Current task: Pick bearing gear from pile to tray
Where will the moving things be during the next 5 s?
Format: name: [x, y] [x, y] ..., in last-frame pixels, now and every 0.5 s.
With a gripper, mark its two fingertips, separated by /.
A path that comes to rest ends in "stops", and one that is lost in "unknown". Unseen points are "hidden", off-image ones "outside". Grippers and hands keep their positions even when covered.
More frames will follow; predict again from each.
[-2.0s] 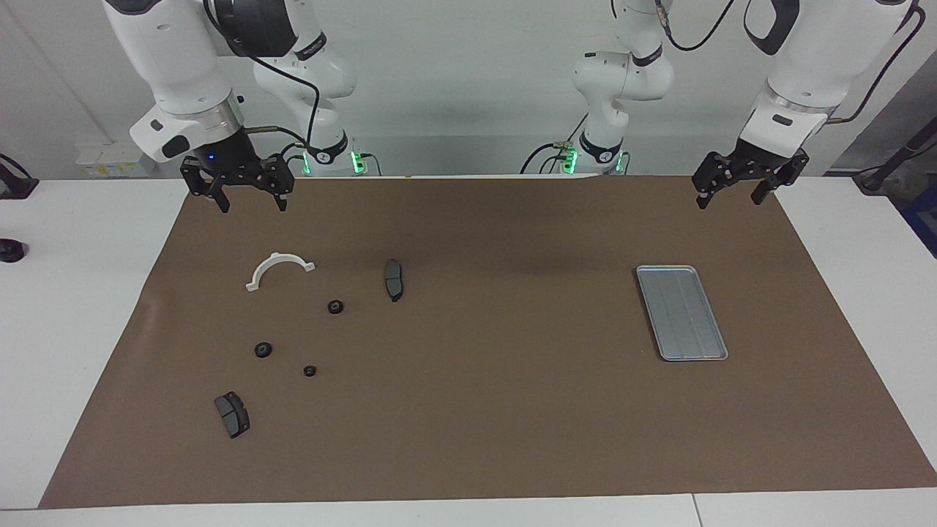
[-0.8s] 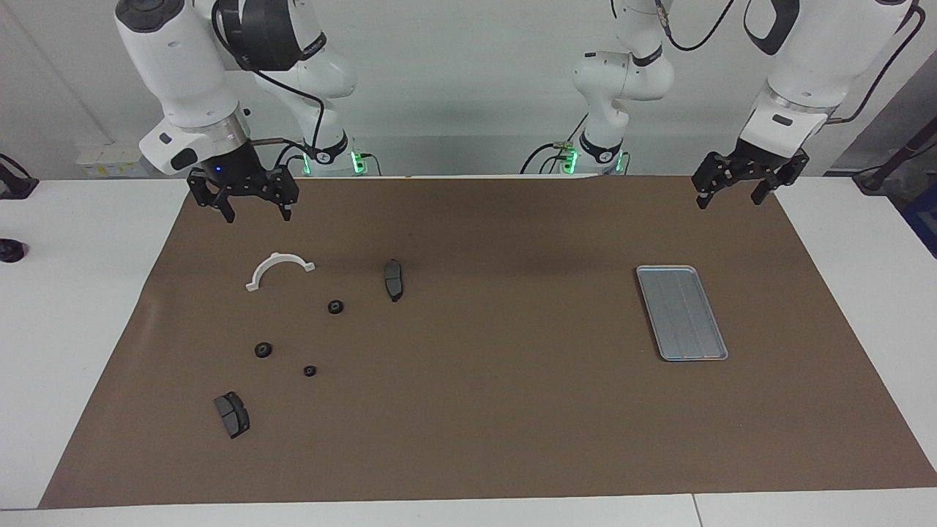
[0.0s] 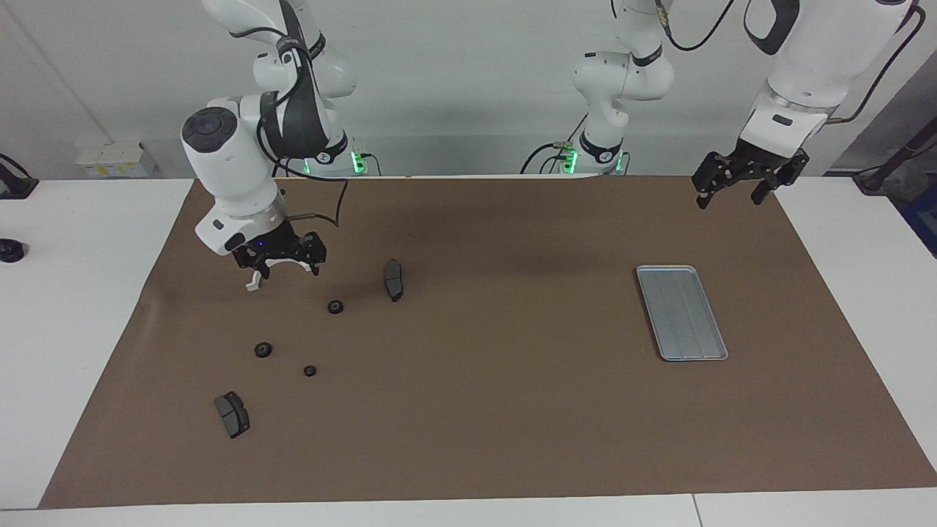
black bearing gear: [335, 307] [335, 307] [335, 307] [335, 307] [339, 307] [362, 305] [435, 296] [492, 302] [519, 302] stops
robot's left gripper: [705, 203]/[756, 199] [705, 203]/[756, 199] [705, 203]/[756, 199] [705, 203]/[756, 199] [705, 203]/[756, 199] [705, 203]/[756, 199] [705, 203]/[756, 199] [705, 203]/[756, 199] [703, 203]/[754, 199] [700, 204]/[750, 200] [671, 213]/[718, 209]
robot's right gripper: [282, 289]/[326, 285] [311, 310]/[351, 306] [317, 309]/[353, 306] [331, 308]/[351, 307] [331, 309]/[346, 308] [366, 305]/[381, 305] [439, 297]/[455, 298] [499, 306]/[514, 308] [515, 305]/[529, 305] [507, 301]/[534, 302] [444, 309]/[486, 315]

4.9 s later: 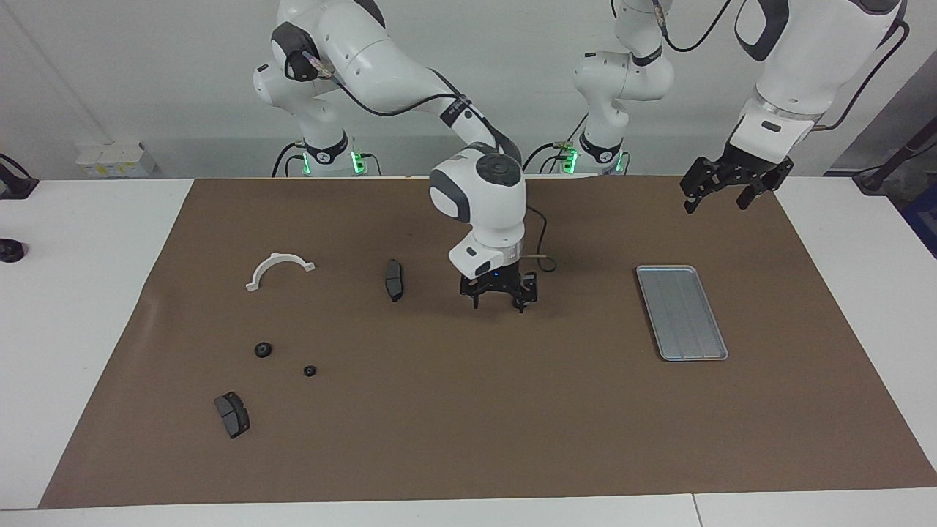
black bearing gear: [520, 302] [520, 302] [520, 302] [520, 302] [520, 302] [520, 302] [520, 302] [520, 303] [636, 308] [679, 298] [679, 297]
black bearing gear: [263, 350] [263, 350] [263, 350] [263, 350] [263, 350] [263, 350] [264, 350] [267, 350] [353, 339] [455, 322] [510, 309]
robot's left gripper: [686, 210]/[734, 206] [578, 228]/[625, 224] [512, 278]/[553, 274] [498, 300]/[536, 297] [500, 300]/[534, 298] [505, 300]/[528, 300] [509, 301]/[524, 301] [518, 306]/[533, 306] [634, 310]/[649, 309] [676, 295]/[690, 295] [671, 289]/[705, 290]
robot's right gripper: [465, 308]/[507, 313] [360, 302]/[405, 309] [284, 304]/[332, 305] [242, 341]/[287, 339] [238, 350]/[281, 349] [245, 351]/[280, 351] [255, 353]/[271, 353] [265, 353]/[281, 352] [342, 345]/[358, 345] [451, 324]/[466, 325] [505, 313]/[519, 313]

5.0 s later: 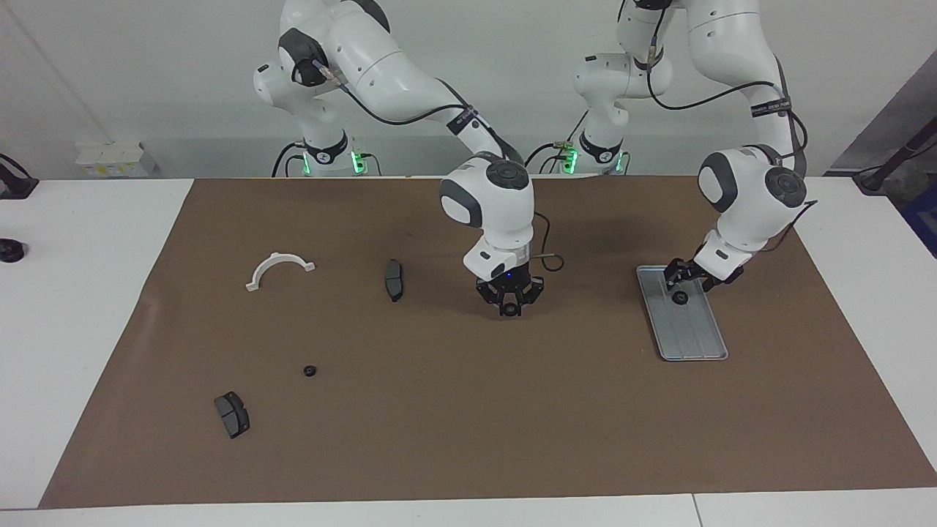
black bearing gear: [509, 309] [520, 305] [517, 309] [517, 309] [516, 309] [517, 310] [526, 315] [613, 327] [662, 327] [674, 324] [676, 324]
small black bearing gear: [309, 370] [309, 370] [309, 370] [309, 370] [309, 370] [309, 370] [309, 370] [309, 370] [317, 368] [417, 333] [497, 301]
robot's left gripper: [671, 289]/[704, 290] [651, 299]/[691, 297] [596, 312]/[636, 306] [514, 326]/[553, 321] [497, 315]/[526, 312] [504, 311]/[520, 309] [516, 316]/[530, 314] [608, 334]/[623, 331] [669, 324]/[684, 324] [659, 317]/[696, 319] [629, 327]/[670, 325]
robot's right gripper: [503, 313]/[518, 313] [512, 308]/[527, 308] [489, 312]/[529, 313] [398, 346]/[443, 348] [320, 368]/[366, 368] [289, 373]/[333, 375] [292, 370]/[327, 372] [304, 372]/[317, 373] [332, 365]/[343, 365] [430, 332]/[441, 333] [500, 299]/[510, 299]

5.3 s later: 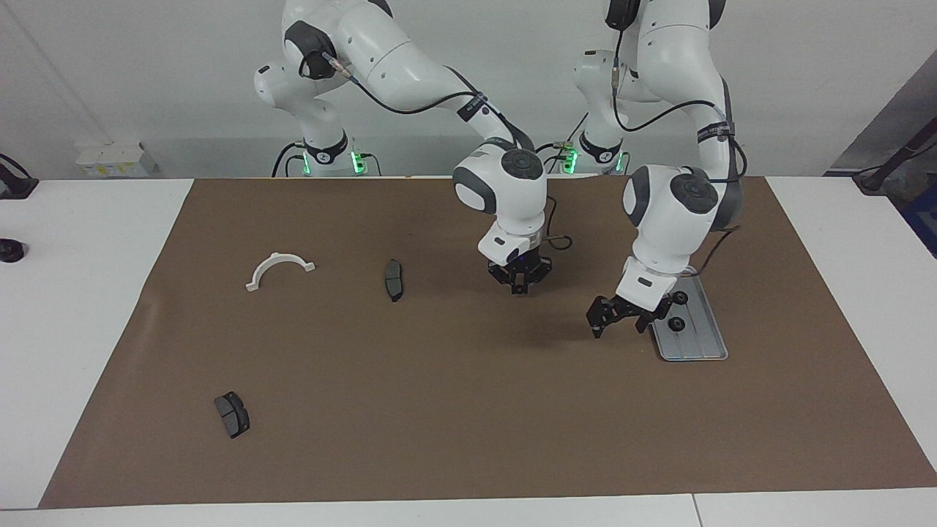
robot's left gripper: [602, 334]/[641, 330] [558, 336]/[596, 331] [536, 332]/[571, 329] [503, 317]/[531, 316] [504, 300]/[526, 299] [503, 295]/[521, 294] [506, 291]/[519, 291] [503, 296]/[516, 296] stops
robot's right gripper: [514, 292]/[524, 292] [505, 297]/[524, 297] [464, 297]/[505, 299] [367, 267]/[413, 271] [262, 231]/[313, 236] [209, 210]/[262, 217] [202, 208]/[254, 213] [207, 209]/[260, 214] [216, 212]/[268, 215] [227, 218]/[280, 219] [228, 219]/[281, 219]

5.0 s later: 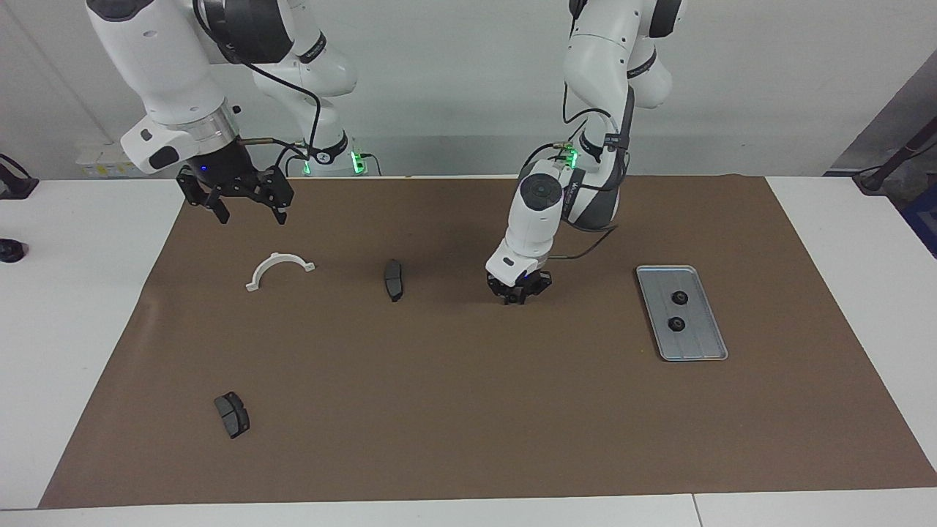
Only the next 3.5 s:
small black bearing gear: [515, 294] [518, 300] [545, 311] [625, 314] [665, 294] [650, 288] stops
robot's left gripper: [505, 303]/[519, 302] [507, 302]/[517, 302] [532, 314]/[542, 313] [632, 321]/[643, 320] [657, 294]/[667, 295] [649, 285]/[685, 289] [682, 234]/[727, 240] [722, 196]/[772, 199]

